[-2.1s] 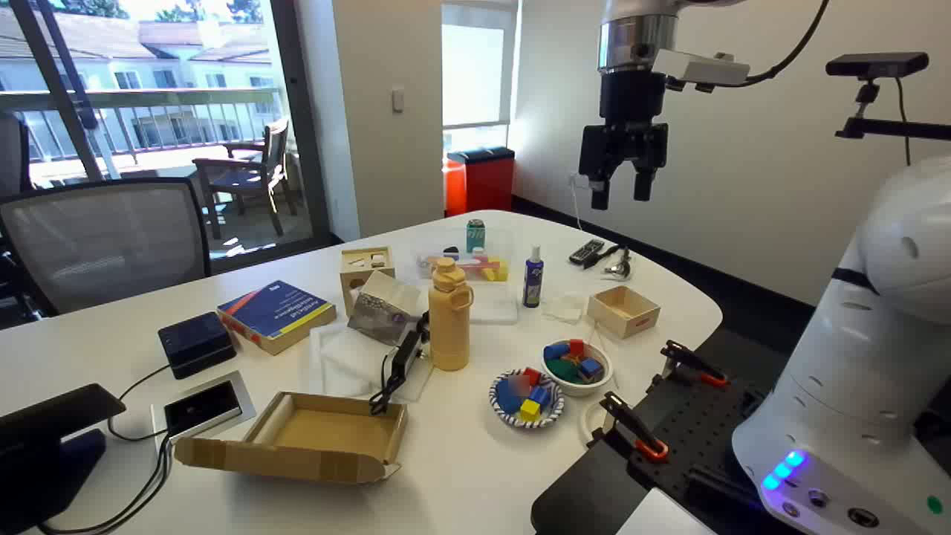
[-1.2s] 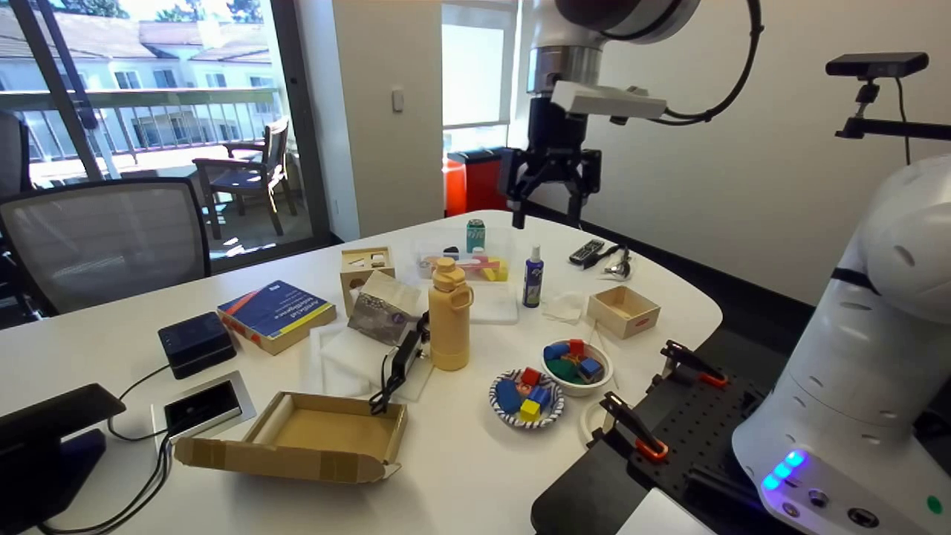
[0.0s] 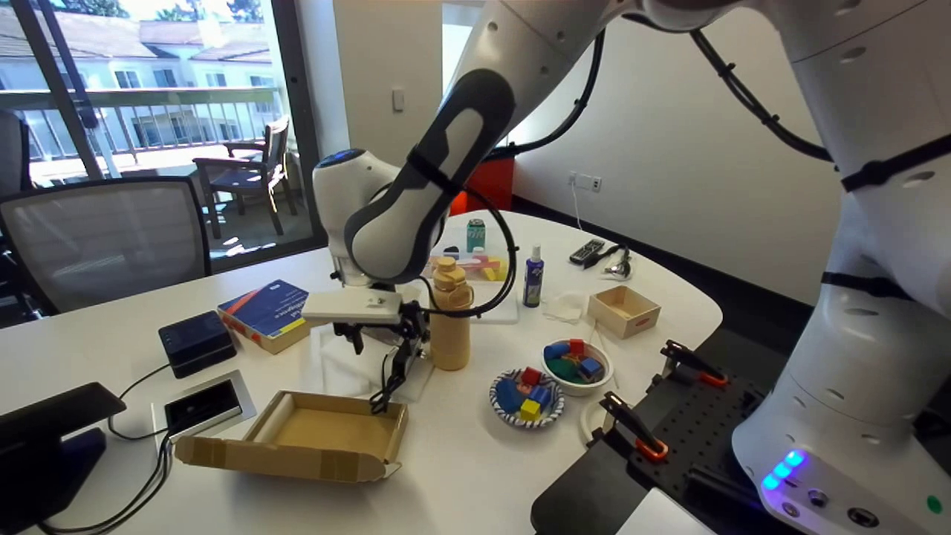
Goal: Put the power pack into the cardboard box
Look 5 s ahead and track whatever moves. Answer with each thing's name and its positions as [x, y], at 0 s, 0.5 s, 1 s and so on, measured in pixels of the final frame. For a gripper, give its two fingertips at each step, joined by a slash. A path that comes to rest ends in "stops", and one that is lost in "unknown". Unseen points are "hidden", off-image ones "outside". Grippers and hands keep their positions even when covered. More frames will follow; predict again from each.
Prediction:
black power pack with cords: [404, 358] [404, 358] [404, 358] [404, 358] [404, 358] [404, 358] [405, 360] [408, 364] [401, 359] [373, 345] [315, 332]
white foam wrapping: [371, 363] [371, 363] [371, 363] [371, 363] [371, 363] [371, 363] [372, 363] [372, 364] [366, 367] [347, 376] [312, 386]
gripper: [408, 352]/[361, 351] [378, 363]/[336, 358] [392, 343]/[356, 336] [409, 344]/[376, 336] [425, 352]/[394, 344] [428, 361]/[396, 354] [428, 366]/[396, 359] [420, 367]/[402, 363] [413, 366]/[400, 363] [379, 341]/[366, 338] [313, 326]/[294, 324]

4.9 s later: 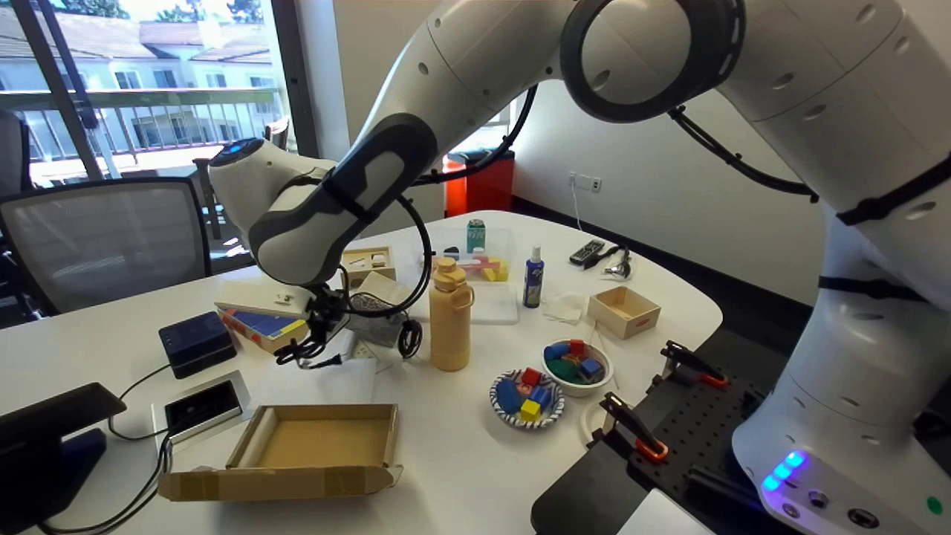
black power pack with cords: [330, 333] [276, 329] [253, 314] [232, 308] [211, 303] [216, 331] [210, 374] [250, 392] [286, 409] [312, 426] [339, 443]
open flat cardboard box: [296, 453] [293, 455] [293, 456] [293, 456] [293, 456] [293, 456] [293, 456] [294, 465] [297, 471] [304, 476] [311, 480]
white foam wrapping: [318, 386] [296, 384] [270, 389] [273, 392] stops
gripper: [331, 327]/[314, 325] [279, 323]/[255, 324] [258, 294]/[232, 295] [250, 246]/[221, 247] [225, 274]/[191, 274] [231, 317]/[200, 314] [224, 364]/[197, 359] [251, 390]/[234, 378] [293, 392]/[282, 379] [327, 420]/[318, 407] [358, 441]/[349, 426]

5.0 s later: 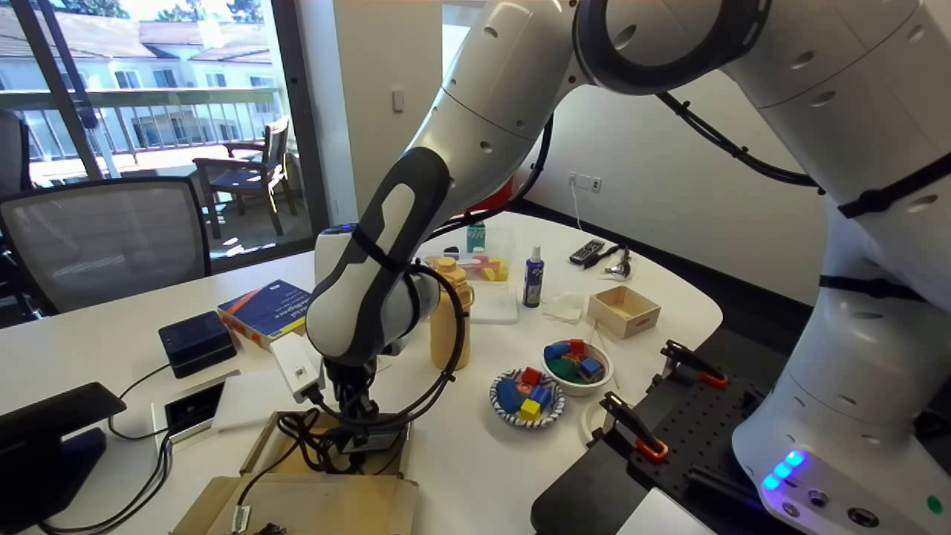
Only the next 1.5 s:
gripper: [358, 441]/[349, 426] [361, 435]/[340, 405] [325, 385]/[294, 357] [339, 320]/[284, 311]

